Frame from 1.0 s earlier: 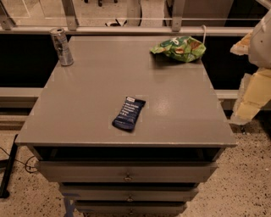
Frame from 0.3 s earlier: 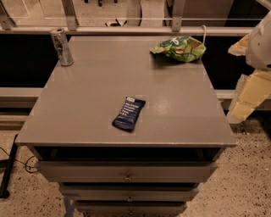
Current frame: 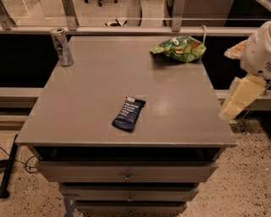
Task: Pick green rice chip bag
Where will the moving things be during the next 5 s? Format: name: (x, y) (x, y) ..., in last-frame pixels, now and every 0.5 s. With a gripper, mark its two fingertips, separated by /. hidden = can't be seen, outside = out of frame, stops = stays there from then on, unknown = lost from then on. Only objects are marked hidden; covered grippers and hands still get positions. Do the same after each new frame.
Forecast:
green rice chip bag: (180, 49) (180, 49) (180, 49) (180, 49) (180, 49) (180, 49) (180, 49) (179, 50) (179, 51) (177, 47) (174, 44)
robot gripper: (223, 117)/(225, 54) (208, 105)/(217, 52) (192, 91)/(207, 45) (179, 81)/(195, 39) (169, 70)/(186, 29) (165, 64)/(182, 22) (162, 64)/(178, 24) (163, 63)/(175, 31) (166, 58)/(172, 37) (164, 51)/(169, 32) (162, 43)/(166, 27)

